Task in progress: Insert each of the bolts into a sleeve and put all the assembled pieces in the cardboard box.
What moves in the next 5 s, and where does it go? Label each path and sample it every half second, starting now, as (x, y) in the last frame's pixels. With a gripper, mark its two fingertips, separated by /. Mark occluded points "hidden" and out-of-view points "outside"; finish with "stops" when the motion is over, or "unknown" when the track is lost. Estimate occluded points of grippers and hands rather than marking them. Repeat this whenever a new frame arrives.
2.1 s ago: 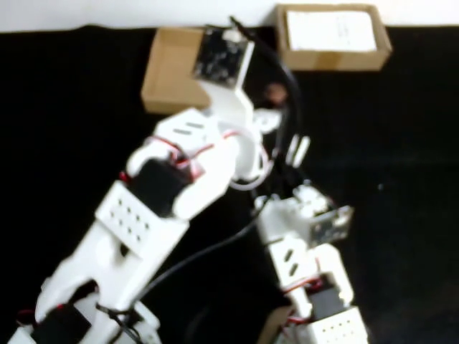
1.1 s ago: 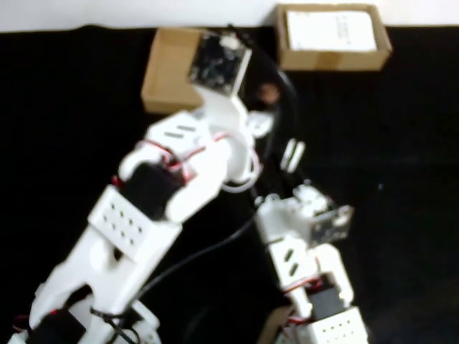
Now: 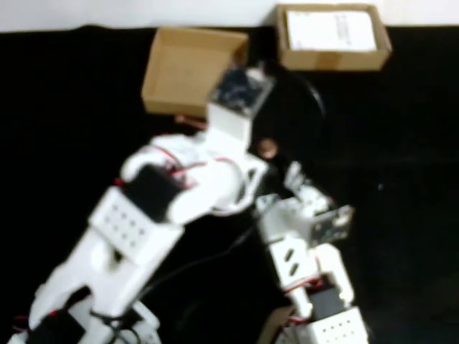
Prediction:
copper bolt: (265, 156) (263, 151) (252, 112) (226, 64) (215, 73) (217, 77) (217, 85) (218, 89) stops
black sleeve: (265, 157) (263, 153) (252, 113) (226, 64) (215, 72) (217, 77) hidden hidden hidden (219, 92) (219, 92)
left gripper: (259, 137)/(272, 156) (101, 120)/(135, 126) (67, 160)/(90, 158) (70, 193)/(88, 184) stops
right gripper: (259, 158)/(273, 155) (256, 154)/(271, 151) (245, 114)/(259, 111) (219, 63)/(232, 61) (209, 71)/(222, 68) (211, 78)/(223, 75) (204, 86)/(223, 83) (194, 107)/(217, 104) (182, 136)/(206, 133) (178, 152)/(200, 151) (186, 151)/(202, 151)

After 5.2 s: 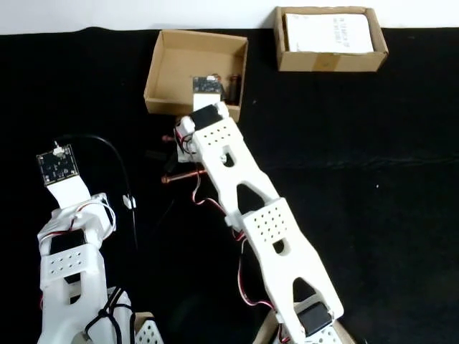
copper bolt: (185, 176) (185, 176) (185, 176) (185, 176) (185, 176) (185, 176) (183, 171) (182, 171) (181, 170) (179, 169) (167, 176)
left gripper: (72, 193)/(91, 184) (88, 185)/(108, 178) (127, 164)/(151, 164) (155, 165)/(175, 156) (168, 168)/(189, 154) (178, 172)/(200, 153) (175, 169)/(195, 150) (175, 163)/(191, 143) (172, 163)/(187, 144) (170, 163)/(184, 144) (161, 164)/(178, 150)
right gripper: (189, 150)/(203, 150) (230, 132)/(243, 132) (288, 133)/(301, 135) (304, 186)/(317, 190) (308, 198)/(320, 204) stops

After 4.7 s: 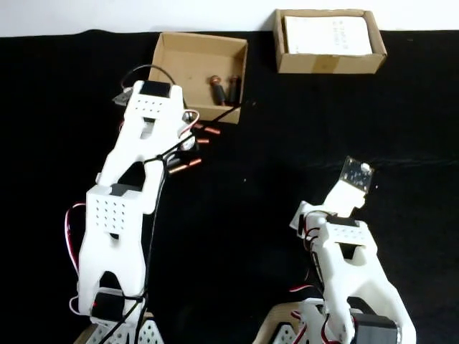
copper bolt: (179, 169) (159, 181) (156, 183) (156, 183) (156, 183) (156, 183) (156, 183) (156, 183) (156, 185) (156, 186) (155, 196)
left gripper: (169, 163)/(182, 145) (155, 166)/(175, 154) (151, 163)/(171, 163) (158, 159)/(170, 169) (152, 162)/(168, 169) (144, 167)/(164, 164) (137, 173)/(155, 156) (132, 176)/(150, 157) (131, 180)/(148, 159) (134, 184)/(153, 161) (137, 186)/(159, 166)

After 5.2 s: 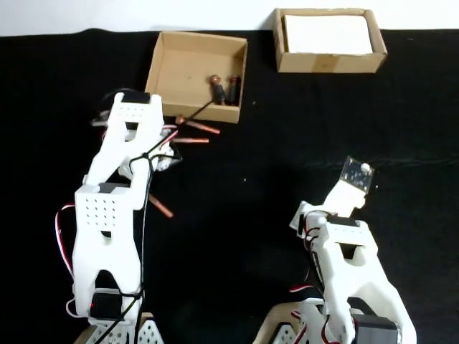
copper bolt: (154, 201) (153, 201) (151, 202) (149, 202) (152, 203) (154, 203) (154, 203) (151, 197) (138, 182) (87, 150) (92, 115)
left gripper: (138, 186)/(162, 168) (137, 184)/(162, 173) (136, 183)/(161, 179) (134, 181)/(161, 184) (138, 179)/(169, 190) (143, 177)/(172, 191) (143, 177)/(169, 191) (145, 177)/(163, 186) (136, 168)/(146, 172) (76, 139)/(92, 142) (78, 103)/(96, 107)
right gripper: (309, 201)/(321, 207) (309, 201)/(321, 207) (309, 201)/(321, 207) (309, 201)/(321, 207) (309, 201)/(321, 207) (309, 201)/(321, 207) (309, 201)/(321, 207) (309, 201)/(321, 207) (306, 196)/(318, 201) (288, 171)/(303, 171) (269, 156)/(286, 153)

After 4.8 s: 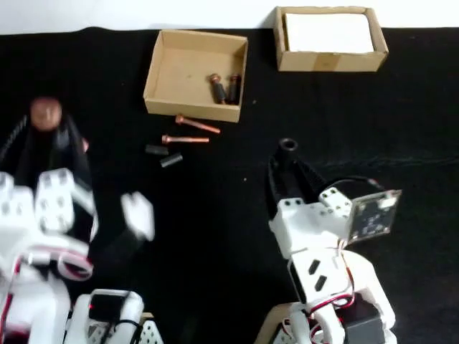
copper bolt: (56, 130) (193, 99) (240, 98) (246, 105) (248, 126) (247, 134) (241, 107) (229, 98) (216, 89) (209, 90) (203, 94)
black sleeve: (287, 151) (259, 151) (250, 149) (249, 149) (248, 149) (247, 134) (246, 112) hidden hidden hidden hidden
left gripper: (39, 122)/(59, 123) (185, 80)/(200, 87) (238, 76)/(251, 86) (243, 86)/(255, 96) (242, 111)/(260, 128) (182, 133)/(214, 157) (94, 136)/(133, 150) (88, 157)/(121, 162) (82, 178)/(109, 174) stops
right gripper: (278, 156)/(294, 153) (251, 154)/(267, 150) (243, 152)/(258, 148) (242, 152)/(257, 148) (241, 152)/(256, 148) (240, 136)/(255, 133) (235, 109)/(249, 106) (224, 99)/(238, 95) (214, 89)/(227, 85) (198, 103)/(212, 102) (180, 123)/(196, 125)

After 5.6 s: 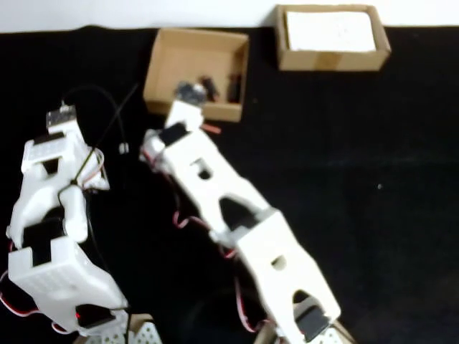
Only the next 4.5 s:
left gripper: (80, 177)/(105, 174) (81, 177)/(106, 174) (82, 177)/(106, 174) (82, 177)/(106, 174) (82, 177)/(106, 174) (82, 177)/(106, 174) (82, 177)/(106, 174) (82, 177)/(106, 174) (84, 175)/(108, 171) (93, 165)/(117, 160)
right gripper: (159, 147)/(177, 154) (170, 153)/(189, 157) (175, 166)/(194, 166) (175, 173)/(192, 168) (174, 172)/(190, 163) (172, 171)/(187, 161) (170, 169)/(183, 160) (169, 168)/(181, 159) (184, 162)/(195, 155) (232, 139)/(245, 137)

